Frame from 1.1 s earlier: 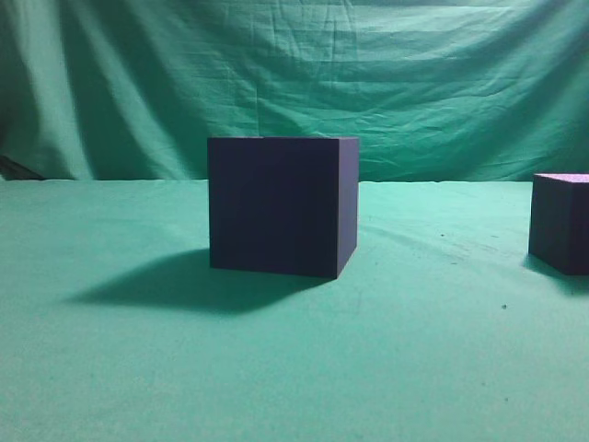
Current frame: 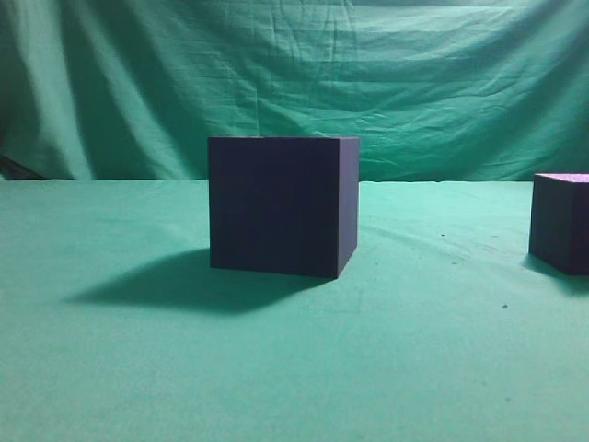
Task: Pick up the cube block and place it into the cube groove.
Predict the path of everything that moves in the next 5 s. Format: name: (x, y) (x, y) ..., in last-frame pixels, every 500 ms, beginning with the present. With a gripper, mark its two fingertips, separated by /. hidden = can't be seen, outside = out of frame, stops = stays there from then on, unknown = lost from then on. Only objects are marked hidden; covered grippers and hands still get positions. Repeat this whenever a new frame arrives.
small purple cube: (578, 222) (578, 222) (578, 222) (578, 222) (578, 222) (579, 214) (475, 90) (347, 17) (296, 60) (288, 102) (292, 129)
robot gripper: outside outside outside outside (536, 156)/(587, 137) (550, 207)/(586, 202) outside outside (285, 54)/(307, 51) (276, 98)/(300, 93) (277, 127)/(302, 121)

